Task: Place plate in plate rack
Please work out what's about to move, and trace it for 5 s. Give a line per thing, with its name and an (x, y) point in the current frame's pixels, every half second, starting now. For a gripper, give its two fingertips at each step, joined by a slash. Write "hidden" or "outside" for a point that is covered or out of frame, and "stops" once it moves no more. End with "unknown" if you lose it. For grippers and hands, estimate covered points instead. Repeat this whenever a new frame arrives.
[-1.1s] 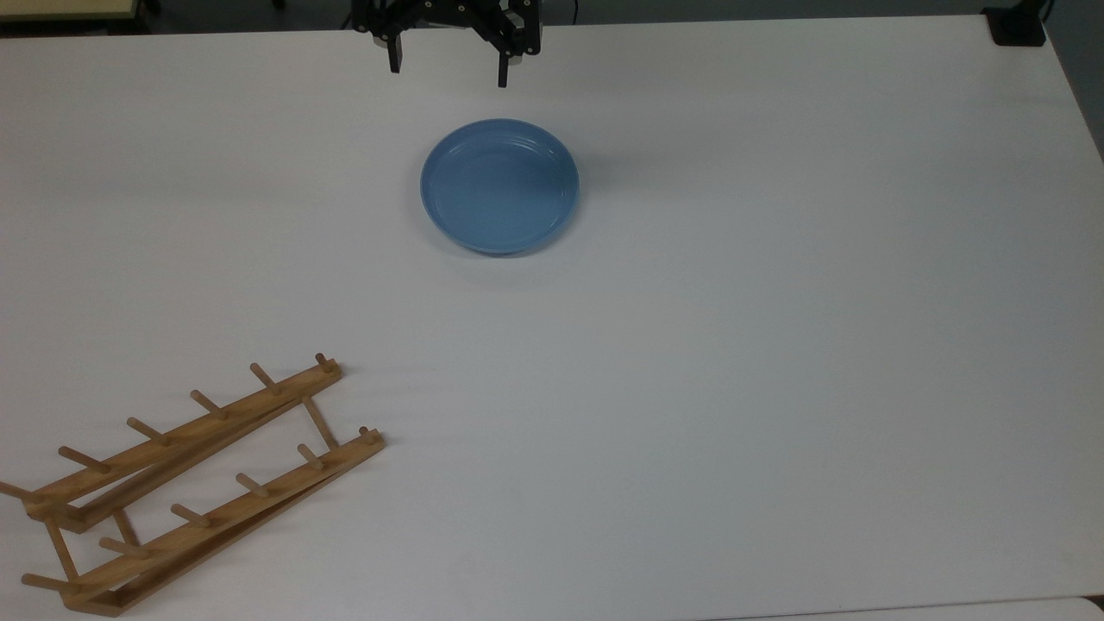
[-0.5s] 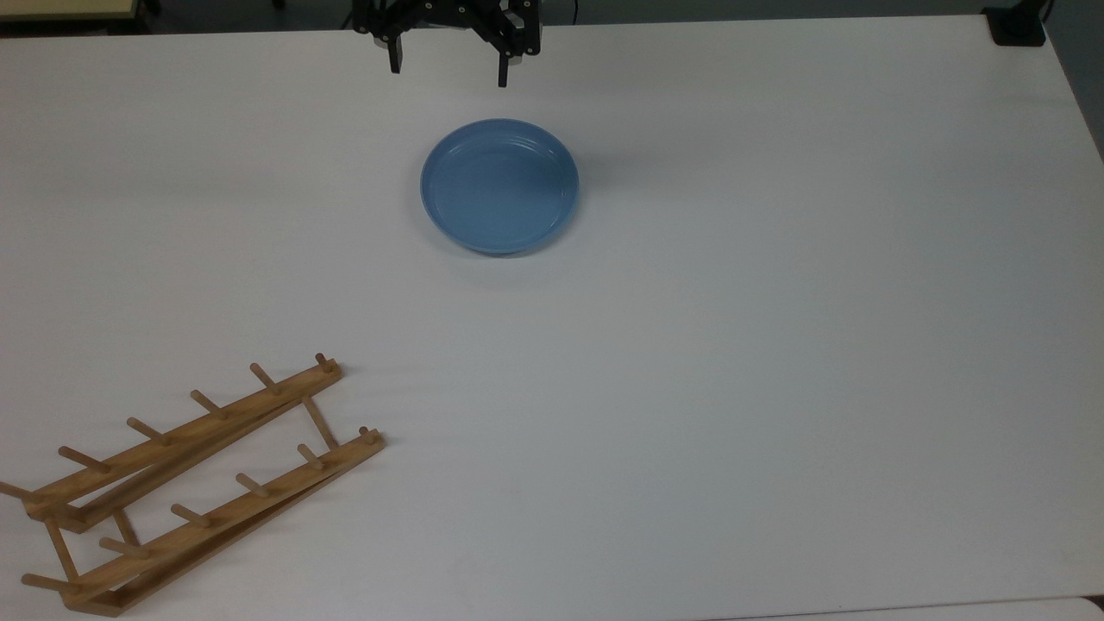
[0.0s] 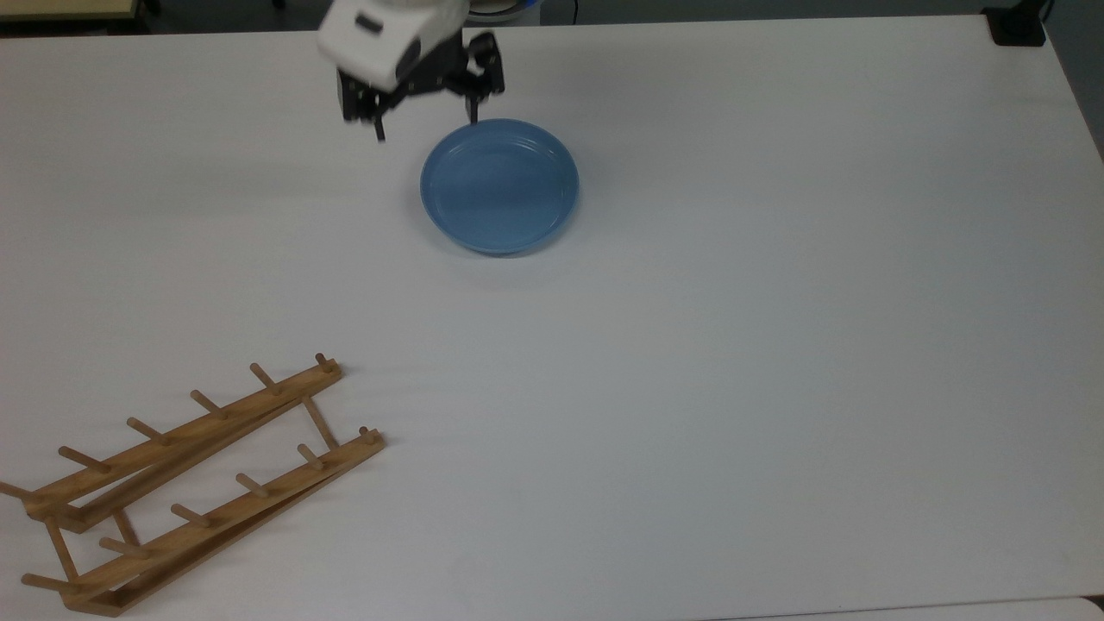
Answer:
blue plate: (500, 186) (500, 186) (497, 196) (412, 256) (274, 321) (193, 358) (197, 389) (212, 405) (201, 410) (203, 418) (224, 420)
gripper: (384, 129)/(469, 114) (391, 217)/(445, 200) (423, 218)/(429, 216) (334, 243)/(339, 243) (162, 264)/(168, 266) (80, 277)/(85, 280) (102, 311)/(108, 314) (121, 336)/(127, 338) (97, 331)/(103, 334) (105, 346)/(119, 352) (99, 316)/(199, 364)

